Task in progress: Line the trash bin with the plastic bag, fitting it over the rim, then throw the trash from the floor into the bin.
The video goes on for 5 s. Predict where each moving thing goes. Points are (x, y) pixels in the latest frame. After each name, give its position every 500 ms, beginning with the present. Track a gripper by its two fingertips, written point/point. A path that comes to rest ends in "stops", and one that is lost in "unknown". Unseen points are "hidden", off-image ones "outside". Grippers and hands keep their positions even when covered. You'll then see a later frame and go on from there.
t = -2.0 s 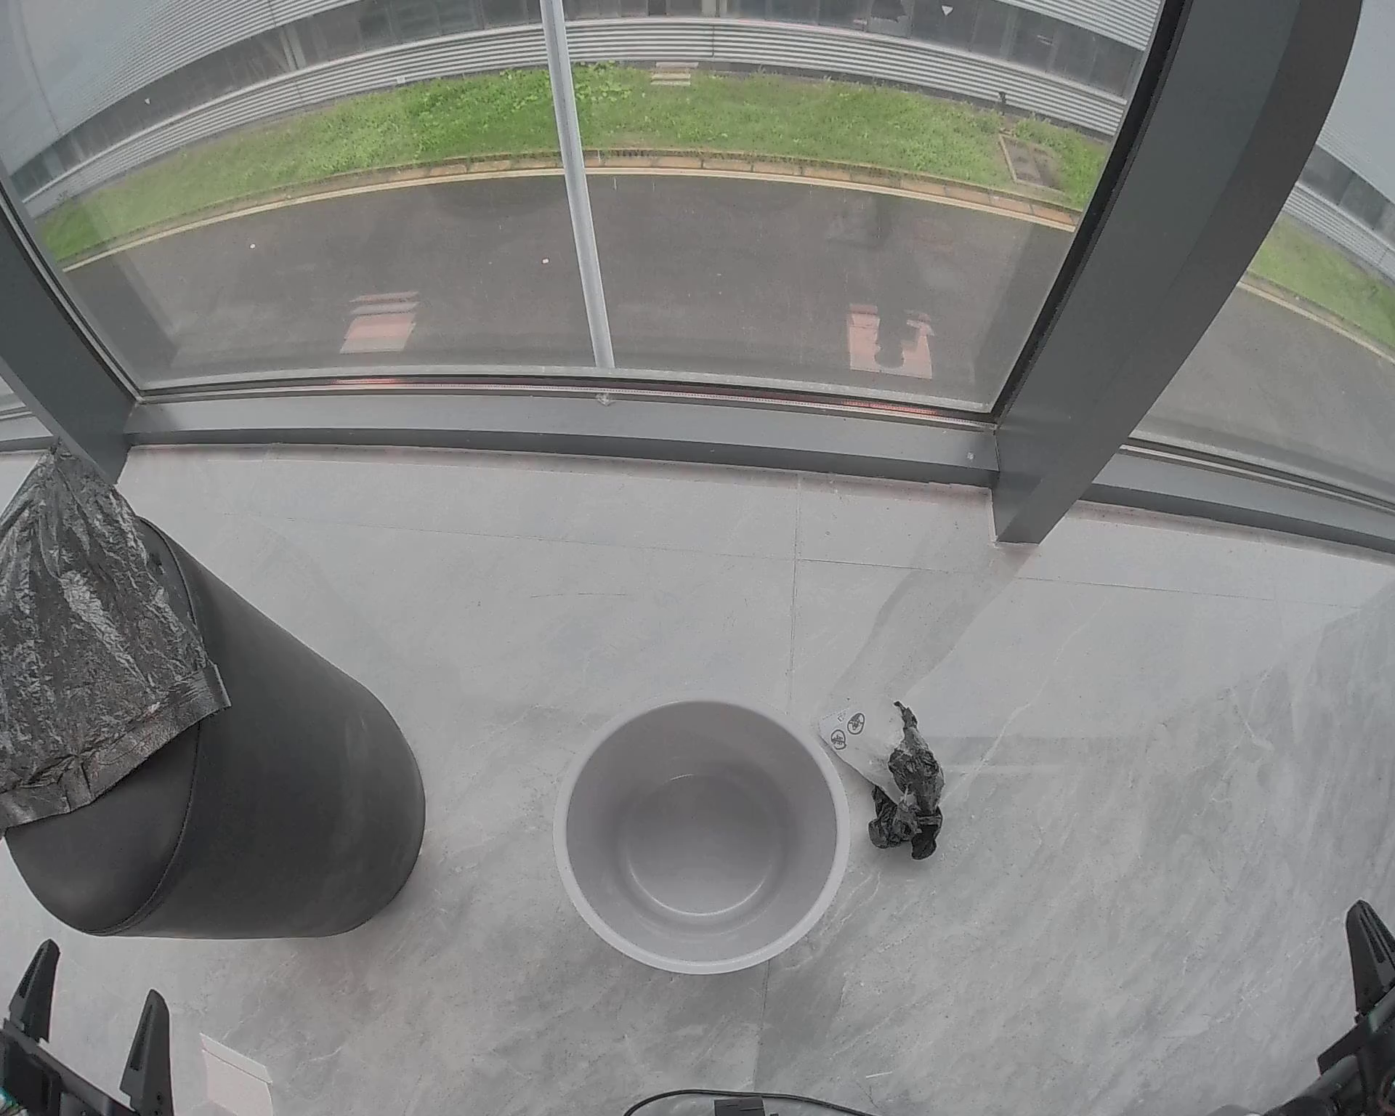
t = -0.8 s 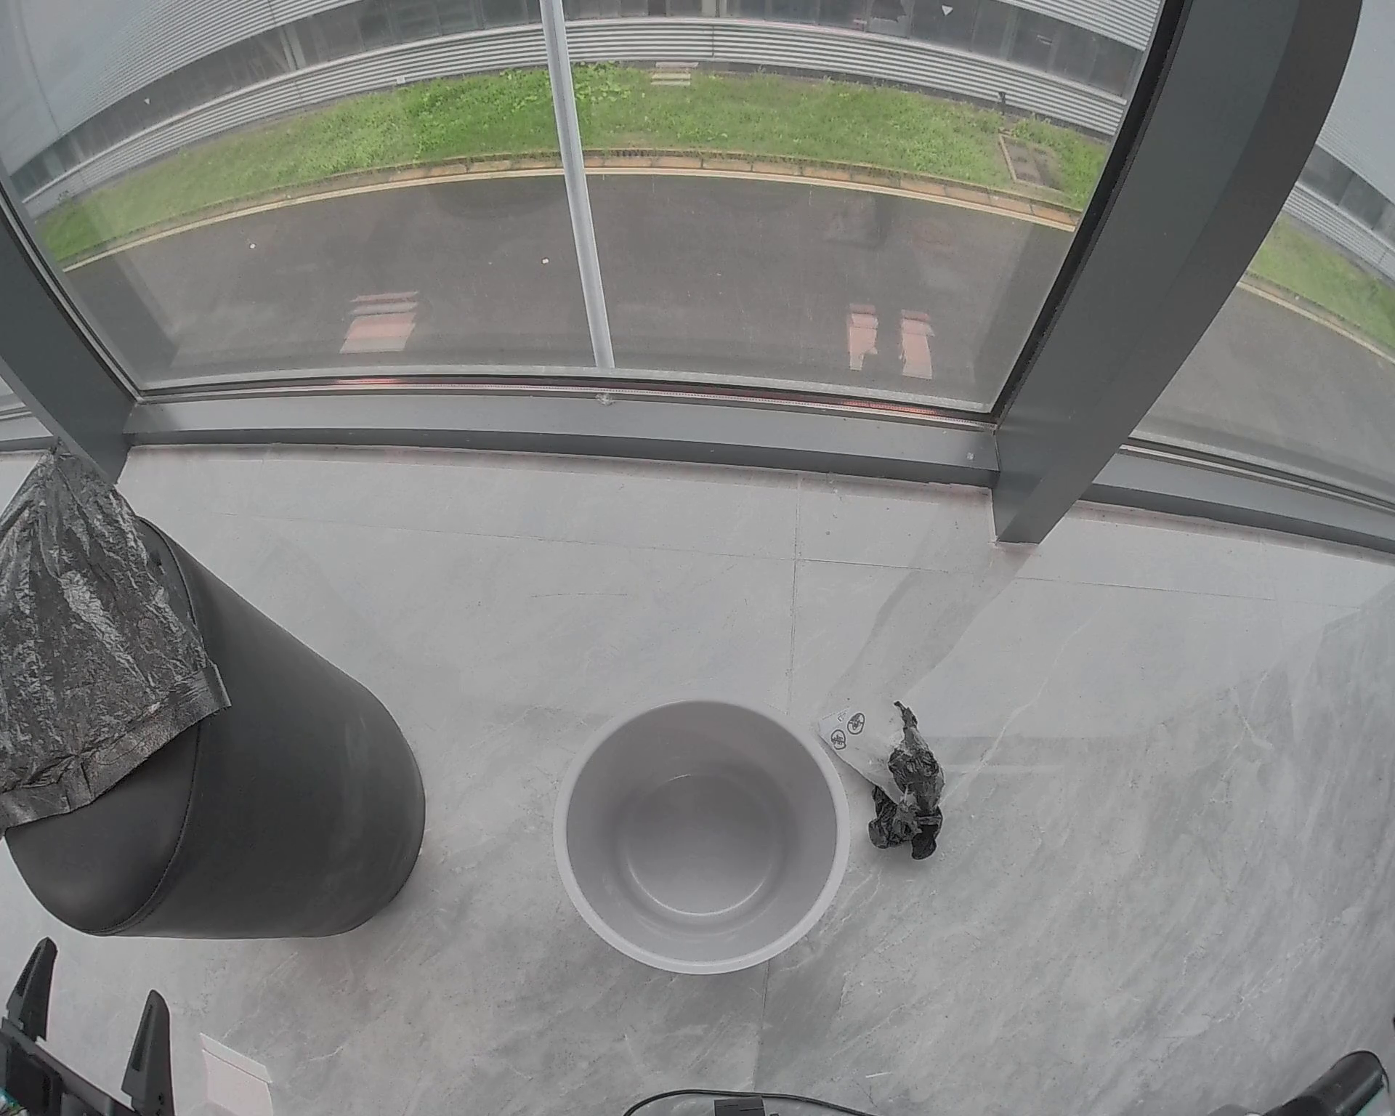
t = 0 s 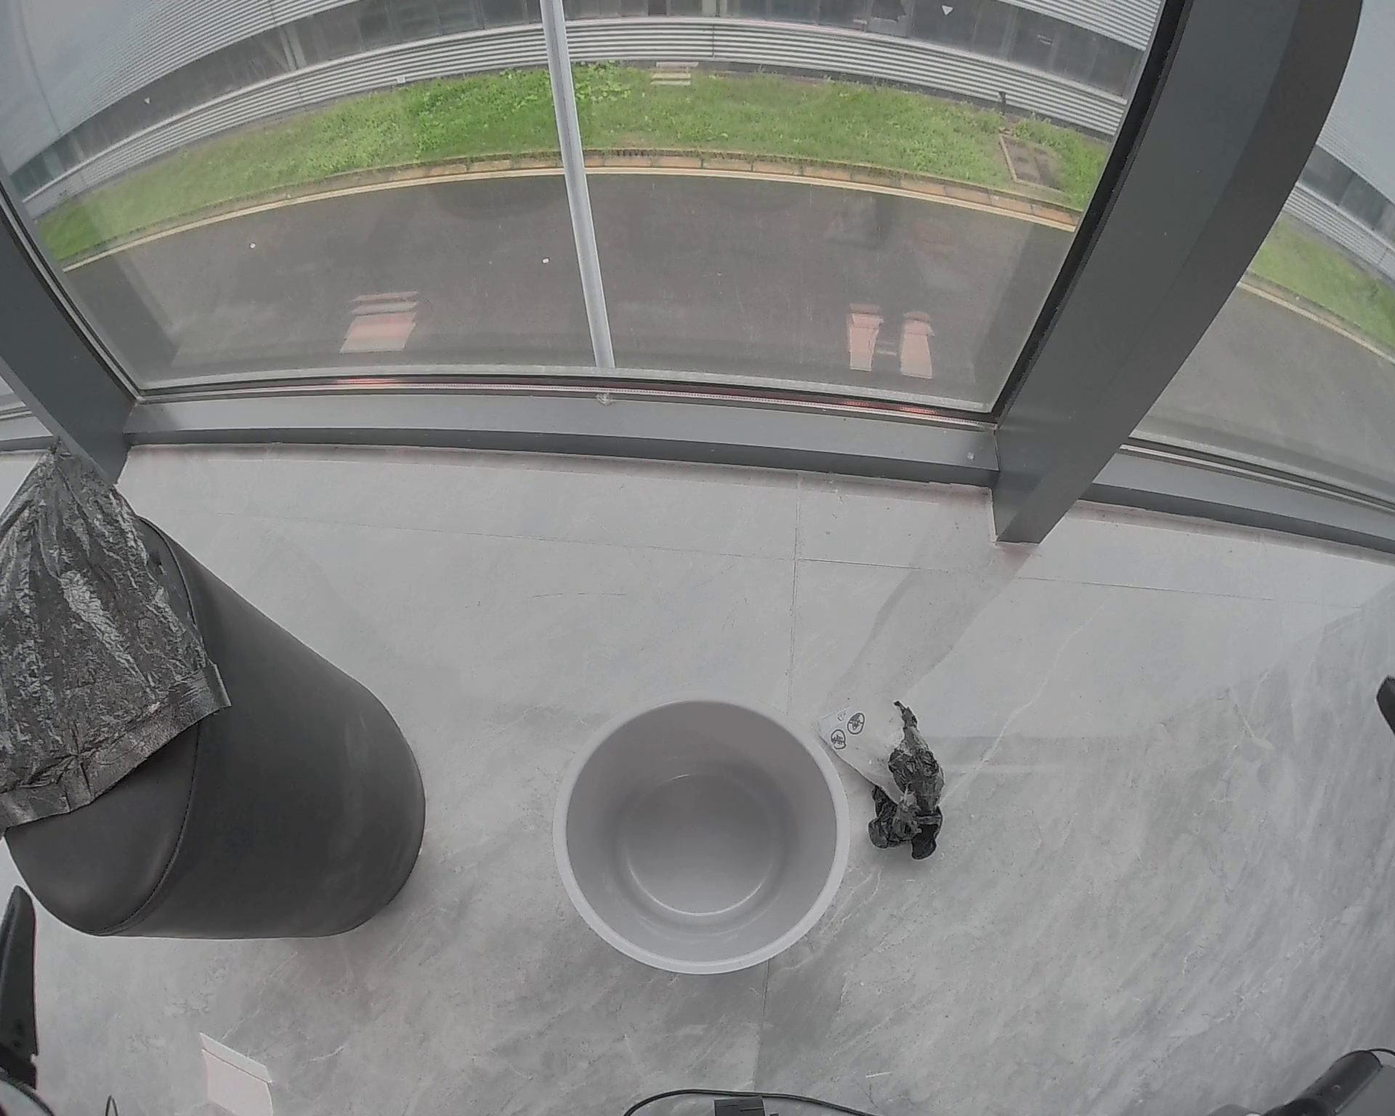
black plastic bag: (92, 650) (92, 650) (92, 650) (92, 650) (92, 650) (92, 648) (92, 643) (85, 632) (76, 615) (72, 615) (166, 573)
robot's left gripper: outside/(30, 892) (30, 751)/(151, 869) (71, 665)/(181, 768) (94, 671)/(197, 773) (96, 621)/(201, 715) (105, 617)/(210, 708) (104, 598)/(209, 686) (162, 621)/(167, 625) (140, 488)/(145, 489) (130, 464)/(133, 460) (214, 463)/(214, 456)
robot's right gripper: (1388, 688)/(1389, 685) (1282, 594)/(1285, 592) (1240, 620)/(1243, 619) (1238, 624)/(1240, 623) (1238, 624)/(1241, 623) (1239, 626)/(1241, 625) (1238, 629)/(1241, 628) (1238, 631)/(1241, 629) (1238, 634)/(1240, 633) (1231, 646)/(1234, 645) (1212, 628)/(1214, 628)

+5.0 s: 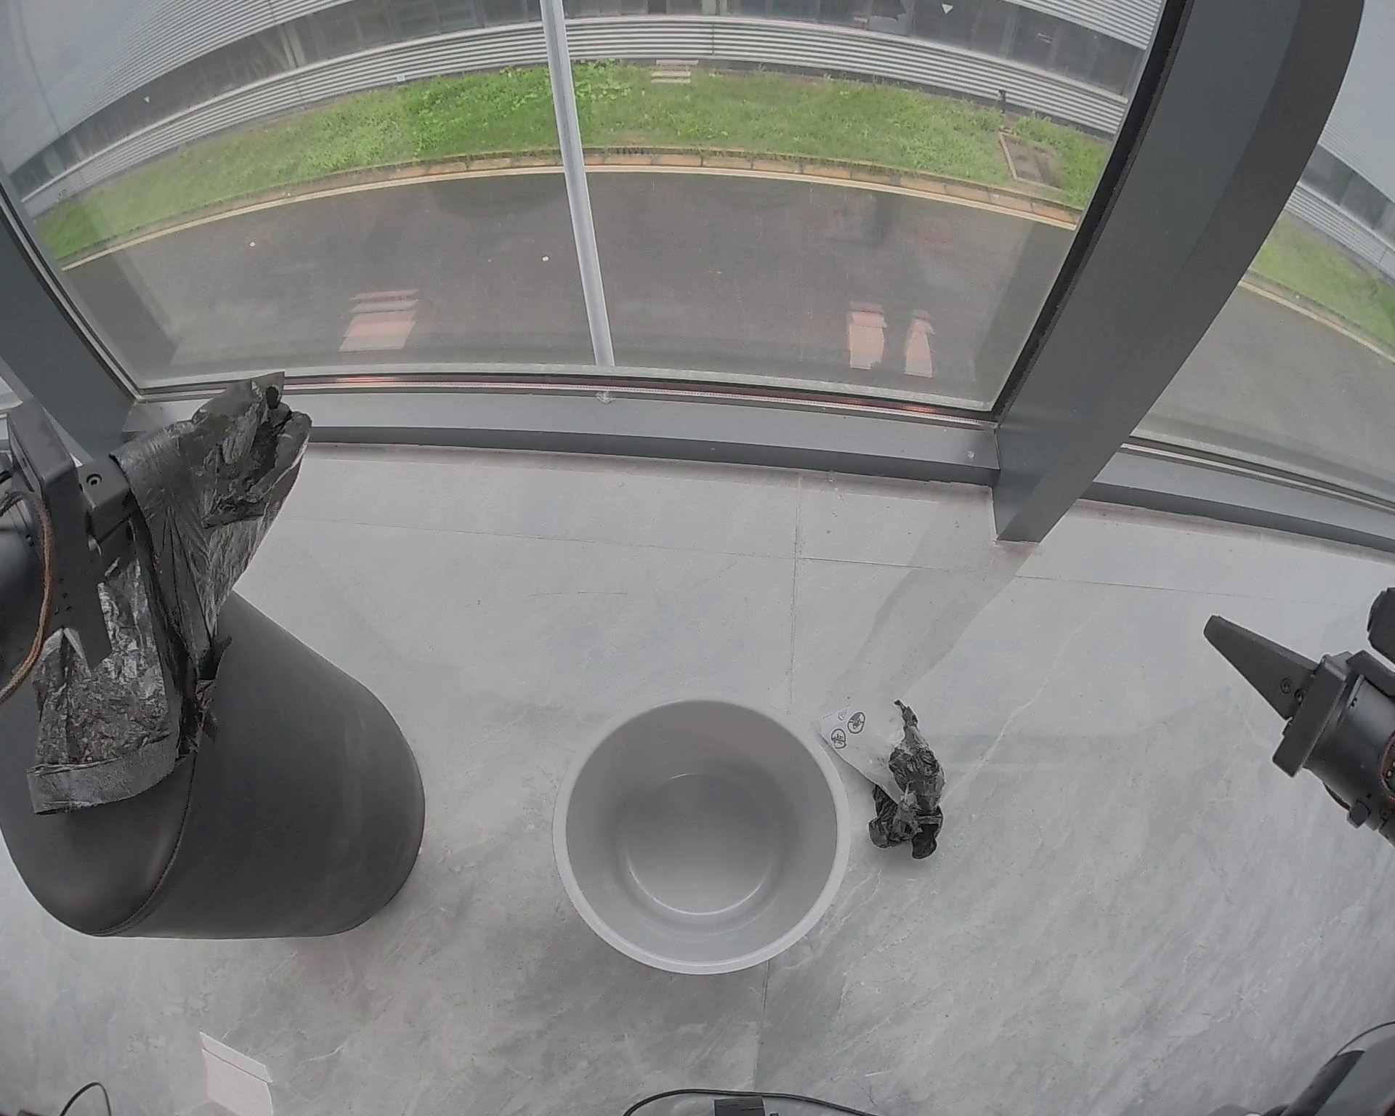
black plastic bag: (166, 573) (211, 495) (299, 440) (387, 386) (475, 331) (446, 333) (406, 314) (392, 296) (403, 350) (427, 510) (482, 684)
robot's left gripper: (214, 463)/(214, 456) (243, 354)/(243, 344) (322, 233)/(322, 221) (377, 156)/(378, 143) (385, 151)/(386, 137) (361, 123)/(361, 109) (296, 94)/(296, 79) (269, 94)/(268, 79) (249, 132)/(248, 117) (260, 344)/(258, 331) (318, 449)/(316, 439)
robot's right gripper: (1212, 628)/(1214, 628) (1081, 547)/(1085, 548) (893, 561)/(994, 547) (726, 682)/(882, 628) (533, 767)/(706, 698) (480, 733)/(647, 686) (441, 700)/(598, 649) (502, 652)/(542, 640) (549, 725)/(555, 722) (623, 845)/(629, 841) (634, 963)/(639, 958)

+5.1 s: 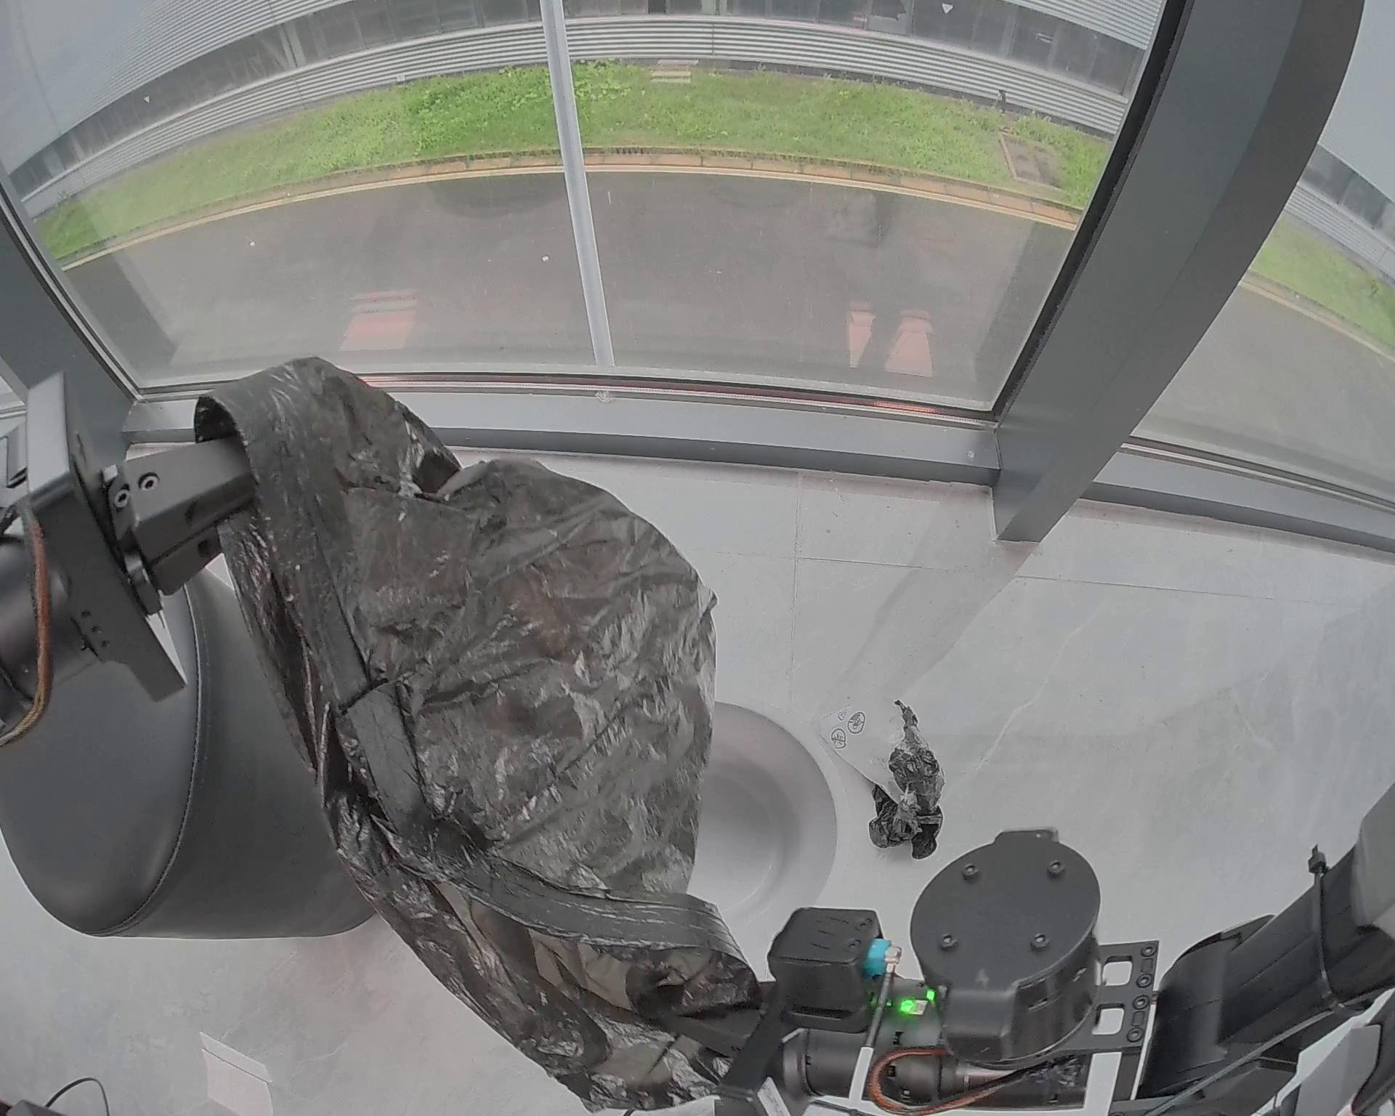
black plastic bag: (493, 719) (575, 802) (628, 841) (677, 828) (709, 827) (683, 821) (675, 808) (667, 795) (664, 791) (683, 824) (688, 844)
robot's left gripper: (339, 464)/(338, 455) (423, 531)/(423, 523) (482, 610)/(484, 603) (555, 603)/(557, 596) (608, 625)/(609, 620) (590, 634)/(592, 629) (595, 647)/(597, 642) (604, 645)/(605, 640) (610, 640)/(612, 635) (606, 691)/(608, 686) (598, 749)/(600, 745)
robot's right gripper: (650, 1003)/(654, 998) outside/(742, 1115) outside (816, 1067)/(818, 1062) (800, 1015)/(802, 1010) (759, 983)/(761, 979) (741, 939)/(744, 936) (732, 892)/(735, 890) (726, 873)/(729, 871) (765, 931)/(768, 928) (787, 962)/(790, 959)

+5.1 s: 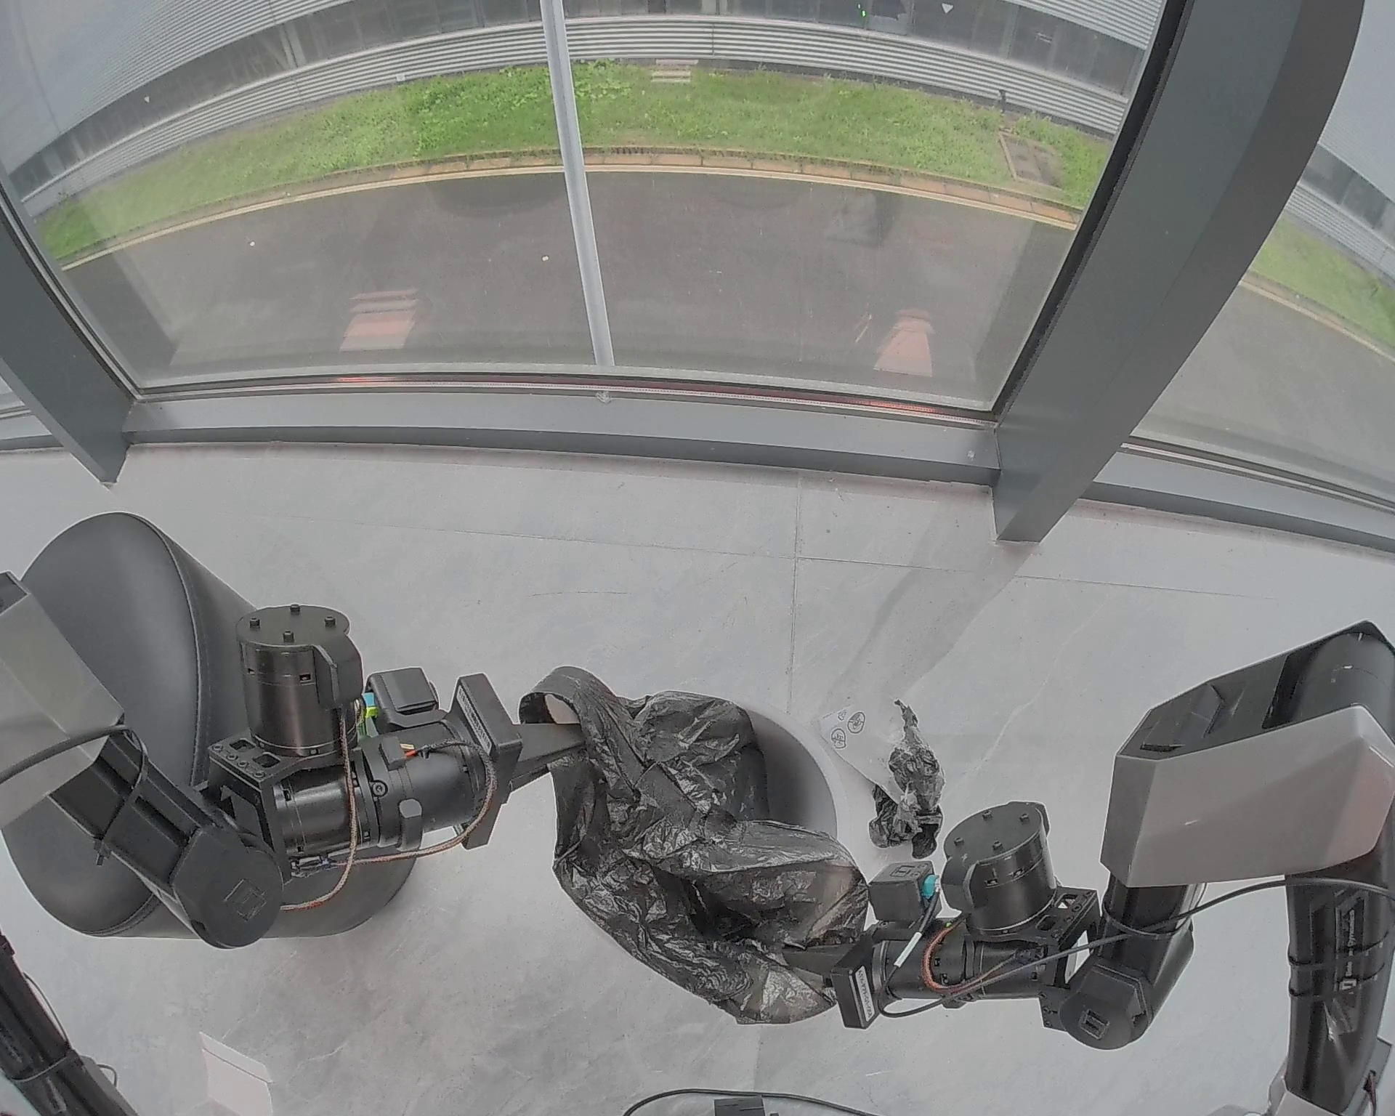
robot's left gripper: (596, 750)/(598, 746) (590, 770)/(592, 766) (582, 802)/(584, 798) (579, 806)/(582, 802) (579, 810)/(581, 806) (577, 805)/(579, 802) (574, 796)/(576, 792) (574, 794)/(577, 790) (575, 794)/(577, 790) (575, 794)/(577, 791) (553, 806)/(557, 805)
robot's right gripper: (790, 958)/(793, 955) (797, 953)/(801, 950) (803, 952)/(807, 948) (787, 992)/(862, 925) (793, 946)/(877, 879) (720, 829)/(808, 747) (679, 847)/(752, 745) (672, 879)/(742, 776) (678, 904)/(744, 806) (718, 847)/(721, 843) (730, 814)/(733, 810)

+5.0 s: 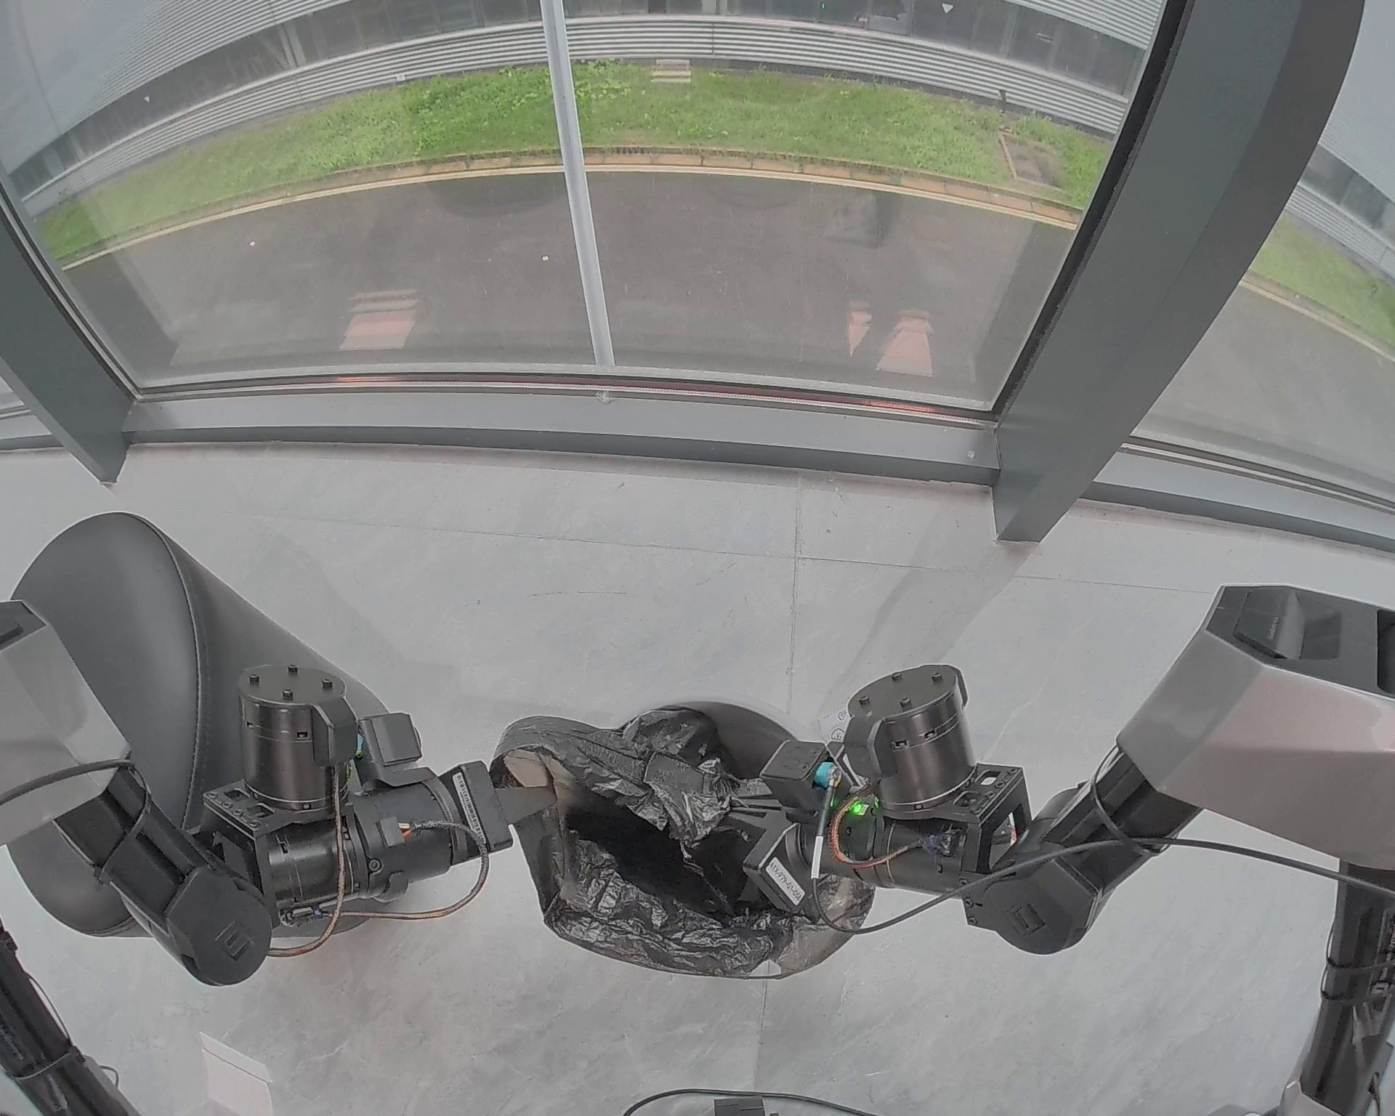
black plastic bag: (680, 844) (671, 837) (678, 822) (681, 807) (684, 805) (687, 812) stops
robot's left gripper: (553, 806)/(557, 805) (526, 810)/(531, 810) (533, 781)/(537, 780) (536, 765)/(539, 764) (523, 774)/(526, 773) (529, 789)/(532, 789) (502, 799)/(569, 785) (470, 826)/(548, 812) (475, 844)/(579, 842) (477, 886)/(588, 914) (491, 913)/(603, 944)
robot's right gripper: (730, 814)/(733, 810) (759, 732)/(763, 728) (783, 696)/(787, 692) (778, 657)/(782, 654) (776, 660)/(780, 657) (780, 664)/(785, 660) (737, 687)/(829, 625) (746, 677)/(845, 620) (772, 641)/(884, 621) (809, 598)/(918, 587) (816, 598)/(923, 588)

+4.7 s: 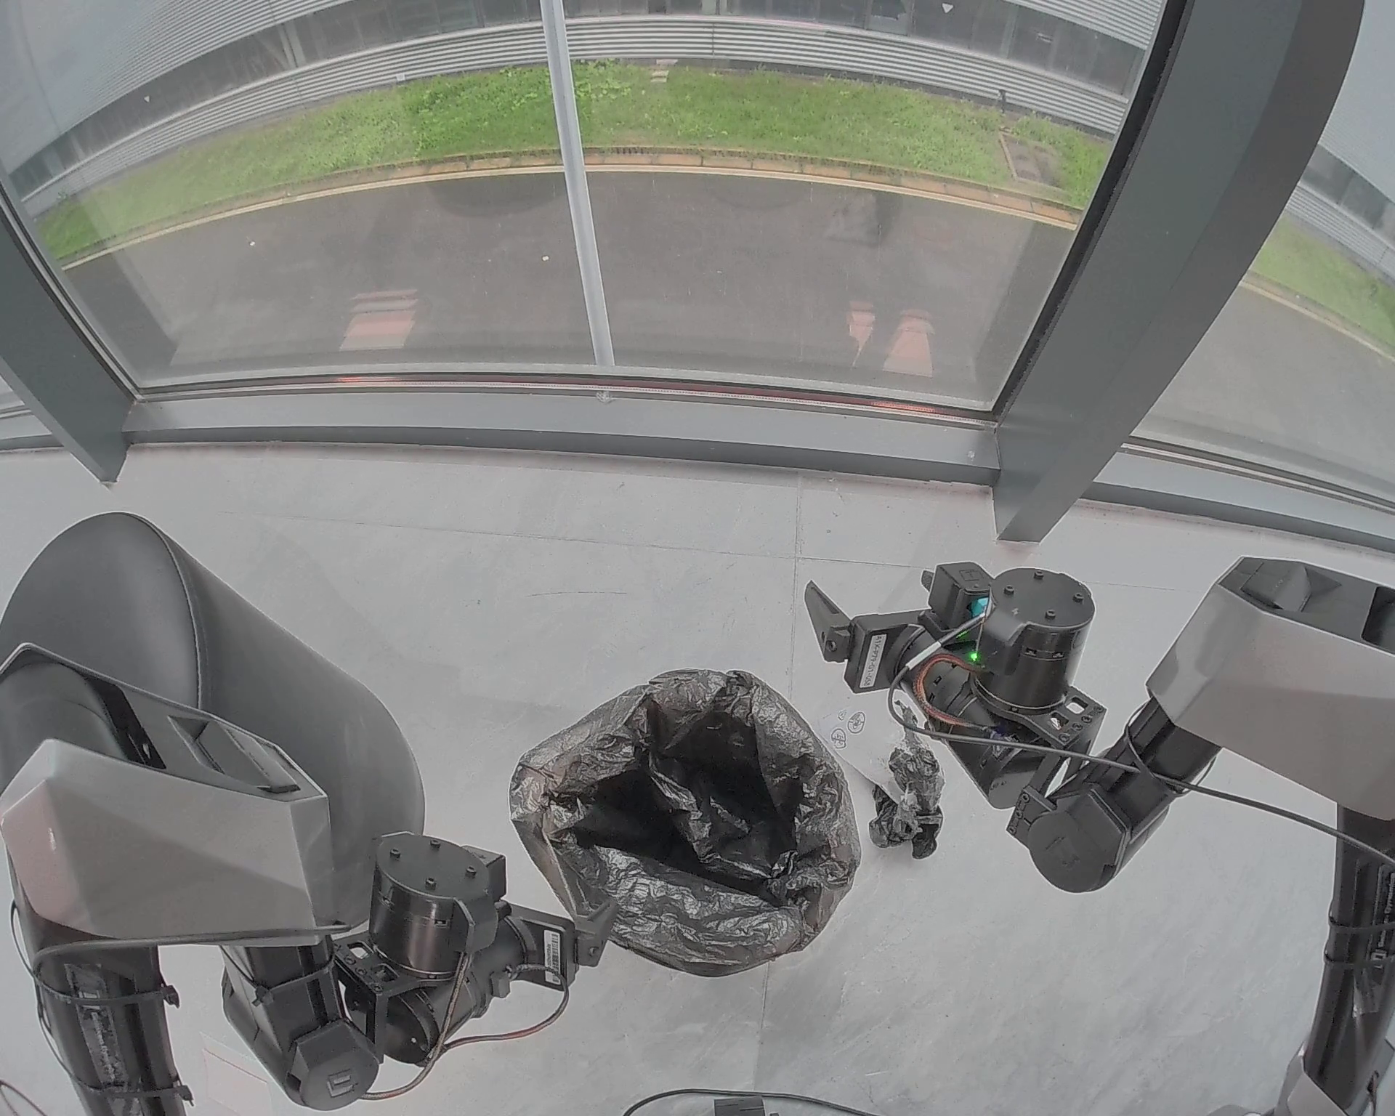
robot's left gripper: (496, 885)/(608, 915) (489, 945)/(601, 976) (491, 974)/(603, 1006) (494, 947)/(609, 973) (522, 741)/(641, 740) (560, 696)/(667, 666) (596, 695)/(693, 650) (613, 728)/(709, 686) (632, 750)/(729, 710) (636, 775)/(733, 740) (636, 788)/(733, 760)
robot's right gripper: (816, 593)/(924, 583) (816, 600)/(923, 590) (814, 605)/(920, 594) (809, 621)/(913, 609) (802, 640)/(905, 626) (800, 648)/(903, 633) (799, 650)/(902, 635) stops

